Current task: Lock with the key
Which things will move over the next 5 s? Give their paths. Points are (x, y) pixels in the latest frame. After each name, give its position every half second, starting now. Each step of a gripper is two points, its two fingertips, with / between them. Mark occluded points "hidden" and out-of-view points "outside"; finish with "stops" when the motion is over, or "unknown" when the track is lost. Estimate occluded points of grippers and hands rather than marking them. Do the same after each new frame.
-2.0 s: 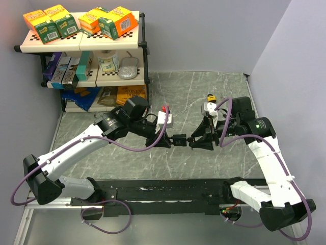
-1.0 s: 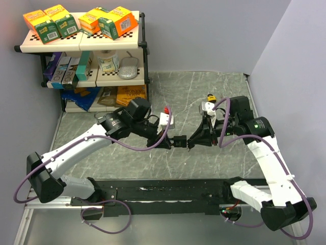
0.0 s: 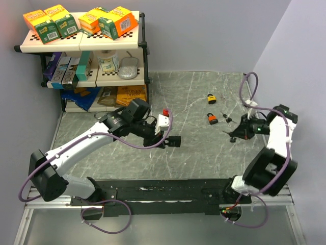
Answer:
black padlock: (173, 141) (173, 142) (172, 145) (181, 141) (185, 140) hidden hidden hidden hidden hidden hidden
bunch of black-headed keys: (232, 137) (234, 145) (233, 144) (235, 144) hidden hidden hidden hidden (236, 144) stops
robot's left gripper: (165, 146)/(165, 147) (165, 147)/(165, 147) (165, 150)/(165, 151) (173, 147)/(173, 147) (178, 149)/(178, 149) (179, 150)/(179, 150) (179, 149)/(179, 150) (177, 147)/(181, 151) (159, 127)/(166, 133) (156, 126)/(164, 132) (154, 124)/(162, 130)
robot's right gripper: (231, 134)/(231, 134) (237, 141)/(237, 141) (234, 141)/(240, 140) (227, 133)/(238, 125) (195, 153)/(198, 132) (185, 153)/(185, 134) (184, 149)/(184, 134) (184, 148)/(185, 135) (209, 142)/(217, 135) (212, 136)/(222, 133) (214, 136)/(224, 134)

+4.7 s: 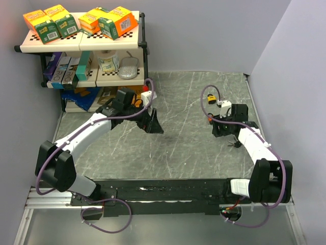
robot's left gripper: (155, 125)/(163, 131) (153, 123)/(162, 130) (151, 121)/(159, 128) (149, 121)/(158, 128) (147, 118)/(156, 126) (135, 109)/(147, 116) (111, 107)/(127, 111) (102, 114)/(111, 125) (108, 113)/(110, 126) (109, 114)/(111, 127) (114, 118)/(116, 128)
robot's right gripper: (213, 132)/(224, 129) (213, 137)/(224, 137) (211, 141)/(221, 140) (210, 140)/(220, 140) (210, 143)/(221, 143) (207, 138)/(222, 138) (201, 118)/(216, 109) (196, 131)/(206, 120) (196, 134)/(206, 123) (196, 135)/(206, 124) (196, 137)/(205, 126)

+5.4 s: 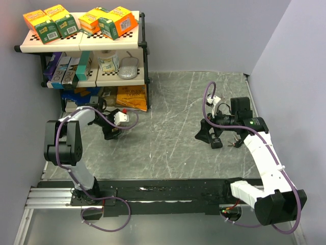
brass padlock: (111, 130) (110, 126) (110, 125) (110, 127) hidden hidden hidden hidden hidden (174, 135) (175, 138)
robot's left gripper: (117, 125)/(118, 138) (115, 119)/(116, 133) (115, 122)/(115, 133) (115, 125)/(115, 137) (118, 130)/(118, 140) (155, 129)/(151, 141) (170, 134)/(166, 146) (174, 132)/(171, 145) (175, 131)/(172, 144) (159, 111)/(160, 132) (165, 128)/(163, 145)
robot's right gripper: (196, 137)/(205, 126) (195, 138)/(205, 127) (194, 137)/(204, 128) (194, 138)/(203, 129) (191, 137)/(200, 130) (184, 132)/(191, 132) (175, 137)/(180, 137) (172, 135)/(174, 136) (172, 137)/(172, 137) (178, 135)/(179, 134) (178, 140)/(179, 138)

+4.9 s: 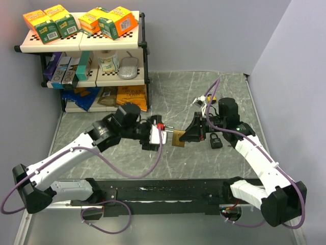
brass padlock: (175, 137) (174, 139) (174, 141) (173, 140) (173, 138) (175, 140) (178, 142) (179, 143) (176, 145) (173, 148) (173, 150)
robot's left gripper: (164, 125)/(163, 143) (162, 129)/(161, 139) (163, 132)/(162, 138) (163, 136)/(163, 137) (160, 140)/(160, 140) (163, 145)/(163, 145) (166, 147)/(166, 147) (167, 149)/(167, 149) (166, 152)/(166, 152) (164, 155)/(164, 156) (163, 158)/(163, 159)
robot's right gripper: (179, 138)/(179, 137) (178, 141)/(179, 139) (178, 141)/(178, 139) (178, 143)/(179, 142) (183, 149)/(184, 132) (184, 152)/(184, 136) (182, 150)/(181, 145) (182, 148)/(181, 144) (179, 150)/(179, 147) (175, 154)/(174, 151) (172, 157)/(172, 154)

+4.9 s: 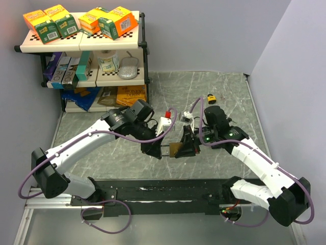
brass padlock: (172, 150) (173, 150) (175, 149) (176, 147) (176, 146) (167, 147) (156, 141) (151, 137) (150, 138) (152, 135) (156, 138)
small silver key: hidden hidden hidden (190, 146) (189, 146) (193, 142) (187, 141) (179, 137) (177, 138) (177, 138) hidden
robot's left gripper: (163, 157)/(163, 158) (163, 160)/(163, 160) (168, 151)/(168, 151) (168, 151)/(168, 151) (167, 151)/(167, 152) (160, 149)/(159, 150) (148, 147)/(148, 148) (143, 144)/(143, 145) (142, 144)/(142, 145) (143, 144)/(144, 144) (148, 145)/(148, 145)
robot's right gripper: (173, 156)/(173, 153) (171, 159)/(171, 156) (181, 151)/(180, 137) (189, 150)/(189, 138) (189, 146)/(189, 146) (194, 143)/(194, 143) (189, 139)/(189, 139) (180, 136)/(180, 136) (177, 136)/(179, 136) (174, 132)/(185, 129) (170, 146)/(171, 126)

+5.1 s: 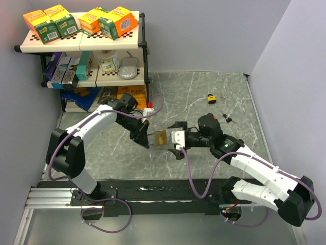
brass padlock: (157, 139) (161, 144) (161, 144) (162, 148) (169, 142) (167, 135) (166, 135) (164, 135) stops
robot's left gripper: (149, 147)/(149, 147) (153, 153)/(153, 153) (153, 153)/(153, 153) (152, 146)/(154, 152) (123, 117)/(131, 119) (120, 120)/(128, 119) (120, 118)/(128, 116) (118, 116)/(127, 115) (116, 118)/(125, 117) (109, 109)/(122, 110) (119, 116)/(134, 120)
robot's right gripper: (168, 149)/(167, 128) (163, 155)/(160, 135) (162, 152)/(159, 136) (163, 155)/(162, 140) (164, 145)/(172, 135) (162, 137)/(173, 133) (160, 135)/(172, 133) (157, 136)/(170, 135) (153, 129)/(169, 126) (191, 110)/(208, 107) (203, 133)/(218, 130)

